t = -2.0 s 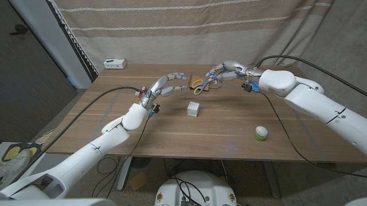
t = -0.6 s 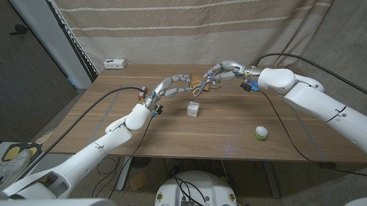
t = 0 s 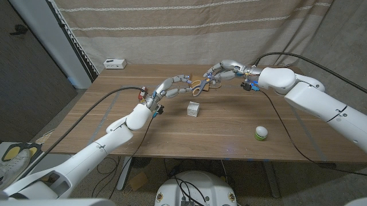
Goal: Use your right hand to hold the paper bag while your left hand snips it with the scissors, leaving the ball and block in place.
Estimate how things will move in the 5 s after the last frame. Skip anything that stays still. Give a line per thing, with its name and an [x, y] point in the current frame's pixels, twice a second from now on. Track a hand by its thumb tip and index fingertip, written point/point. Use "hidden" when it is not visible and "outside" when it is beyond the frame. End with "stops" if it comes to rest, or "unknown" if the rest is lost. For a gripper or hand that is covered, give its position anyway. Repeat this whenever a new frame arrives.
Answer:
scissors with grey and orange handles: [204, 84] [203, 84] [202, 83] [200, 82] [200, 81] [199, 79] stops
right robot hand: [210, 78]/[204, 76] [209, 78]/[203, 76] [208, 78]/[203, 75] [207, 77]/[201, 75] [206, 76]/[200, 74] [206, 74]/[199, 73] [205, 73]/[198, 72] [204, 73]/[197, 72] [202, 73]/[196, 72] stops

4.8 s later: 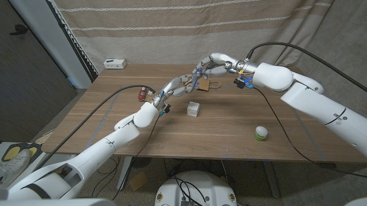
right robot hand: [201, 73]/[194, 72] [200, 73]/[193, 72] [199, 73]/[192, 72] [199, 73]/[192, 72] [199, 73]/[191, 72] [198, 72]/[191, 71] [196, 71]/[191, 70] [194, 70]/[191, 69] [196, 68]/[194, 67] [201, 63]/[199, 59] [204, 60]/[203, 51]

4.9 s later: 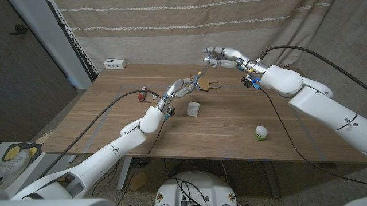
scissors with grey and orange handles: [197, 78] [196, 77] [195, 76] [192, 74] [188, 73] [187, 72] [187, 73] [187, 73] [185, 72] [181, 72] [179, 72]
left robot hand: [191, 87]/[191, 80] [190, 87]/[190, 80] [189, 87]/[189, 81] [188, 87]/[187, 80] [186, 86]/[186, 79] [185, 85]/[185, 79] [185, 86]/[185, 79] [184, 86]/[185, 79] [183, 86]/[183, 80] [179, 86]/[181, 80] [177, 86]/[179, 80]
right robot hand: [204, 60]/[203, 51] [206, 58]/[206, 49] [208, 56]/[209, 48] [211, 55]/[211, 48] [212, 54]/[213, 48] [212, 55]/[213, 49] [213, 55]/[214, 50] [213, 56]/[214, 50] [213, 57]/[214, 52] [213, 59]/[214, 54] [213, 61]/[214, 56]

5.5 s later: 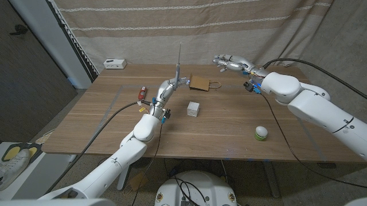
scissors with grey and orange handles: [177, 71] [176, 72] [176, 71] [174, 72] [173, 73] [172, 75] [171, 76] [172, 77] [174, 76] stops

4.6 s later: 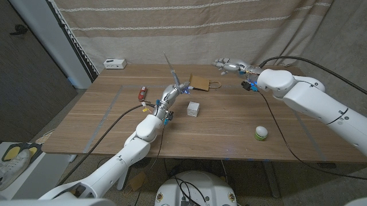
left robot hand: [178, 89]/[178, 84] [179, 89]/[180, 83] [179, 88]/[181, 83] [178, 88]/[183, 80] [176, 89]/[185, 78] [175, 88]/[183, 77] [175, 87]/[182, 76] [173, 86]/[181, 74] [171, 85]/[178, 74] [170, 86]/[177, 75] [173, 87]/[180, 77]

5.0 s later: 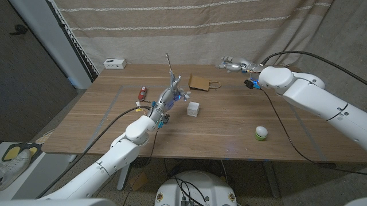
scissors with grey and orange handles: [171, 77] [173, 78] [172, 80] [171, 80] [169, 81] [168, 81] [166, 82] stops
left robot hand: [173, 87]/[180, 77] [174, 89]/[182, 78] [173, 90]/[181, 80] [172, 90]/[180, 81] [171, 91]/[179, 82] [170, 92]/[178, 82] [169, 92]/[177, 83] stops
right robot hand: [216, 66]/[221, 59] [217, 68]/[221, 59] [216, 68]/[221, 59] [216, 69]/[221, 60] [214, 70]/[218, 60] [213, 72]/[216, 61] [211, 73]/[214, 62] [208, 75]/[211, 64] [204, 77]/[208, 65] [201, 79]/[205, 67] [198, 82]/[201, 68]

